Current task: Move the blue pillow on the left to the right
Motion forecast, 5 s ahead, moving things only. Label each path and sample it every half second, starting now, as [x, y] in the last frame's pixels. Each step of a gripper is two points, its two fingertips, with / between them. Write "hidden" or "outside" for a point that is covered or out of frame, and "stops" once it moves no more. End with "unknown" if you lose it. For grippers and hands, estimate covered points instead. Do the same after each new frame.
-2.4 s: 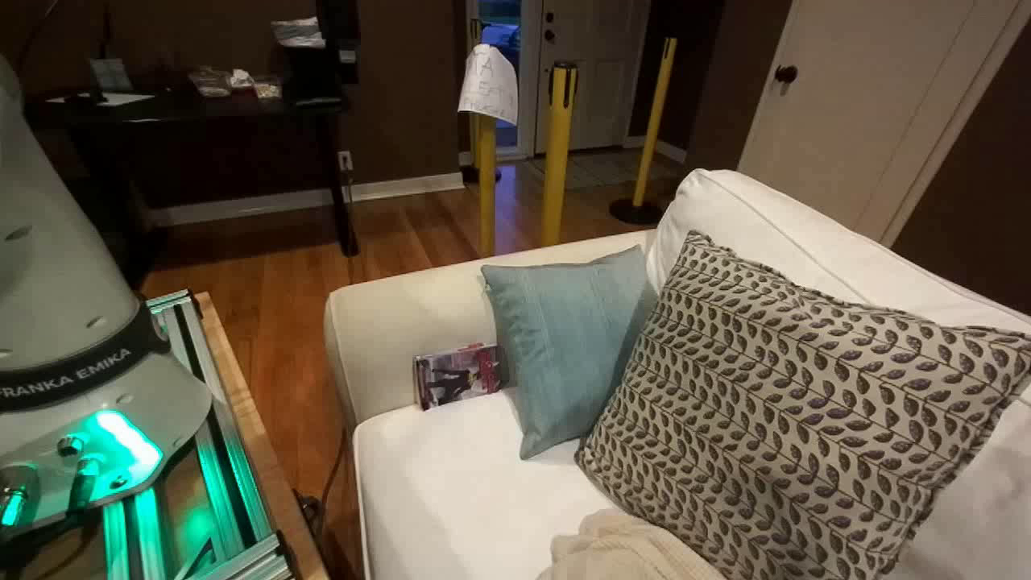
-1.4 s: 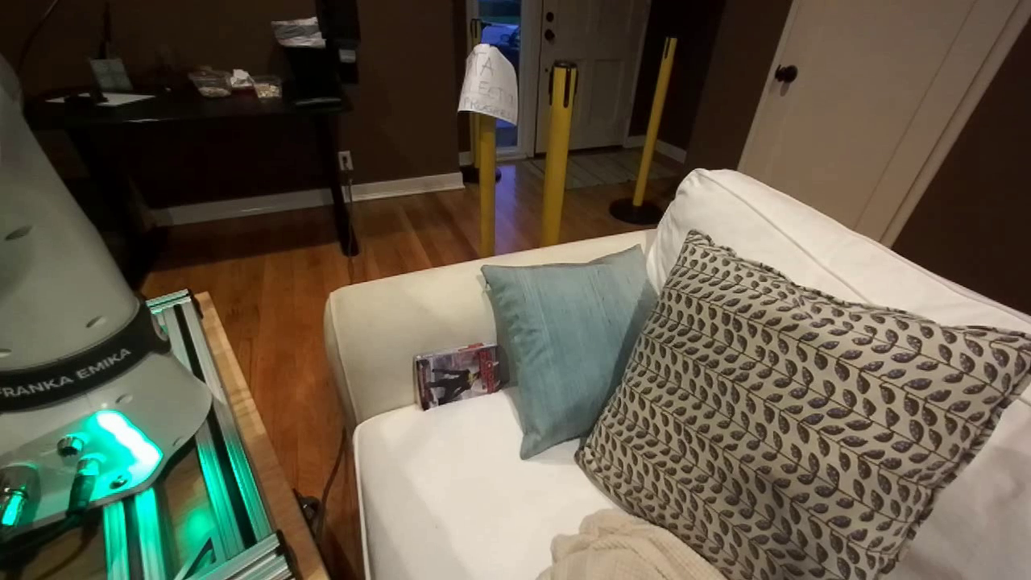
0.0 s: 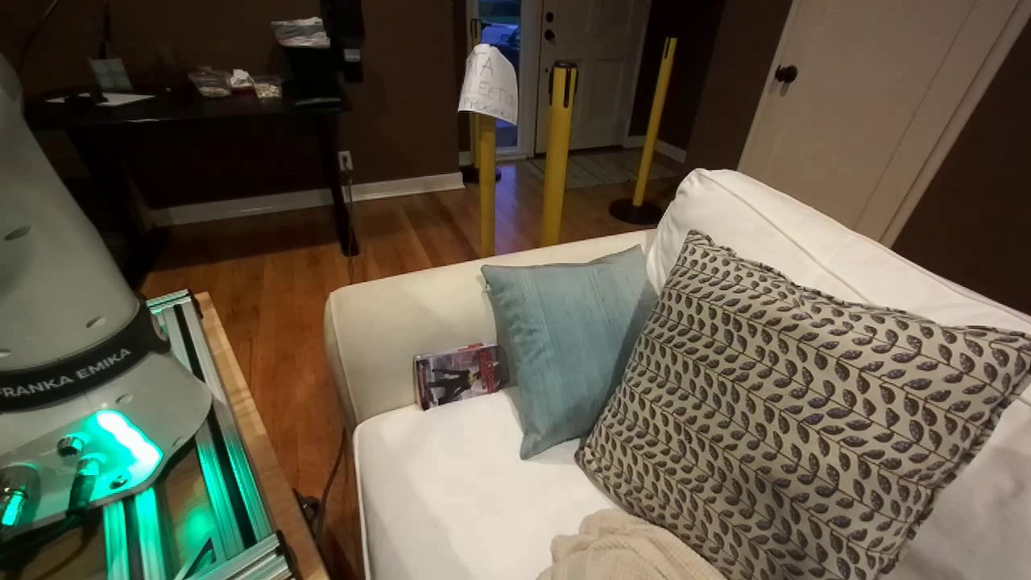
gripper: [357, 83]/[346, 72] [411, 103]/[400, 87] [467, 141]/[459, 121] [515, 205]/[510, 183] [538, 246]/[529, 223] [529, 257]/[522, 236] [531, 257]/[524, 236] [528, 264]/[522, 245] [531, 277]/[527, 260] [533, 292]/[530, 280] [535, 296]/[533, 291]

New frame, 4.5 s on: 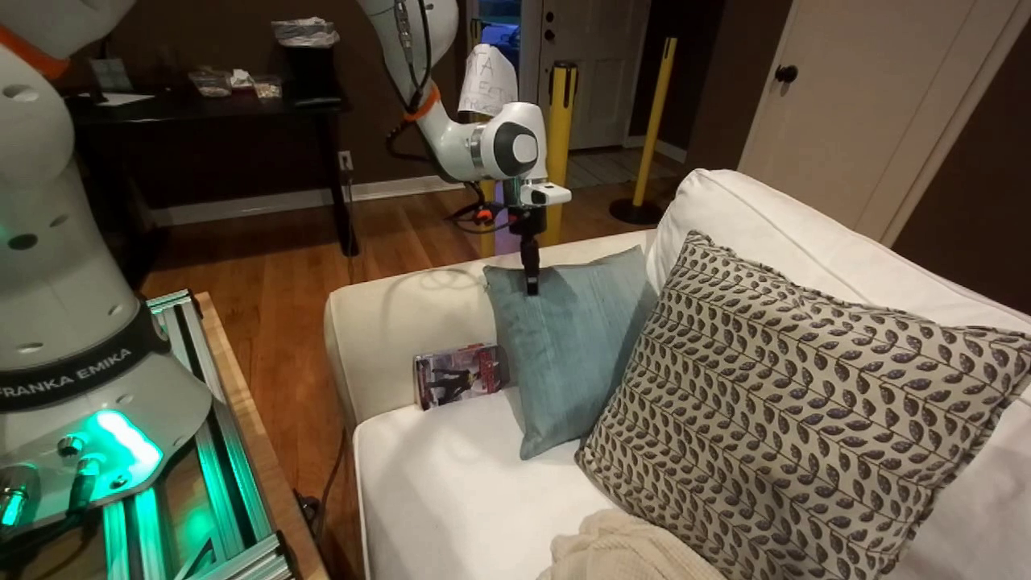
blue pillow: [575, 343] [577, 343] [577, 340] [572, 322] [557, 280] [549, 251] [553, 286] [624, 324] [743, 402] [824, 490] [865, 556]
gripper: [533, 292]/[530, 281] [535, 296]/[533, 291] [537, 294]/[536, 292] [545, 270]/[544, 267] [534, 216]/[533, 212] [528, 170]/[530, 165] [510, 198]/[517, 192] [556, 220]/[568, 213] [659, 262]/[673, 256] [774, 367]/[791, 361] [867, 441]/[885, 435]

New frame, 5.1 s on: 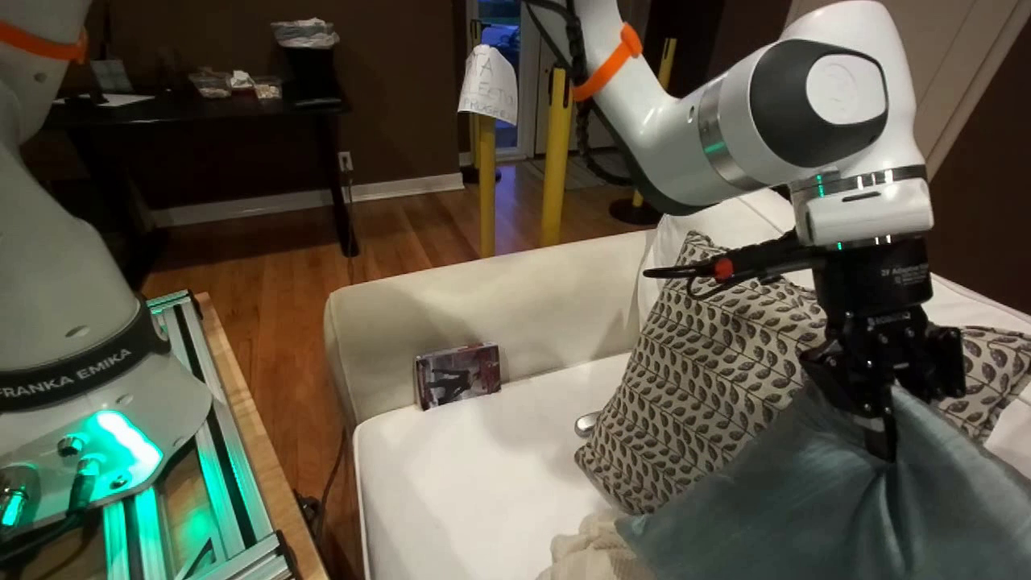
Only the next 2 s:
blue pillow: [875, 570] [883, 578] [846, 572] stops
gripper: [888, 456]/[907, 451] [937, 510]/[964, 504] [889, 370]/[927, 338] [751, 288]/[769, 261] [653, 243]/[656, 222]

